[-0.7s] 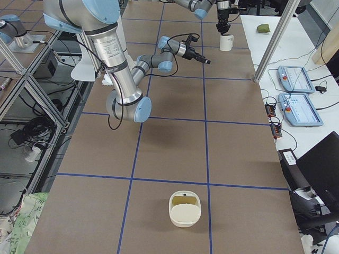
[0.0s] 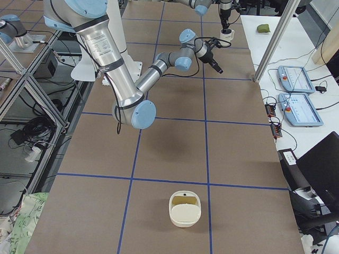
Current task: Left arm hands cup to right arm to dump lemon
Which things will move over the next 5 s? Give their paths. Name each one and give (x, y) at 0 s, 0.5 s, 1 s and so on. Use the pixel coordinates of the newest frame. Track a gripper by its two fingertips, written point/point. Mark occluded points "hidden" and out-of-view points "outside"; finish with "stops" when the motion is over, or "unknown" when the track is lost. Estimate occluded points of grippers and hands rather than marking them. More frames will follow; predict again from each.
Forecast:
white mug: (227, 37) (215, 30) (202, 24) (191, 23) (190, 25) (189, 27) stops
robot's left gripper: (221, 35)/(221, 36) (213, 27)/(213, 27) (198, 24)/(198, 24) (187, 24)/(188, 24) (186, 25)/(186, 25) (185, 27)/(185, 28) (184, 26)/(186, 29) (189, 18)/(190, 22) (198, 10)/(197, 15) (199, 3)/(197, 8) (198, 3)/(196, 8)
robot's right gripper: (216, 66)/(222, 74) (218, 74)/(224, 84) (205, 85)/(211, 95) (193, 102)/(199, 114) (190, 108)/(195, 120) (190, 108)/(195, 120) (190, 108)/(195, 120) (190, 111)/(195, 124) (191, 125)/(195, 139) (190, 136)/(194, 152) (184, 145)/(186, 162)

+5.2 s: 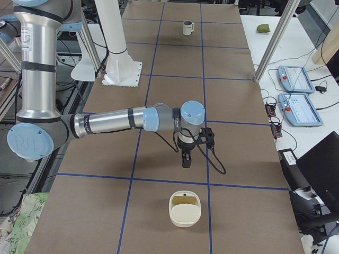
robot's right gripper: (183, 148)/(185, 166) (180, 154)/(182, 172) (181, 153)/(183, 171) (181, 152)/(183, 170) (180, 155)/(182, 172) (180, 156)/(181, 174) (180, 156)/(181, 174) (181, 155)/(182, 173) (182, 155)/(184, 173) stops

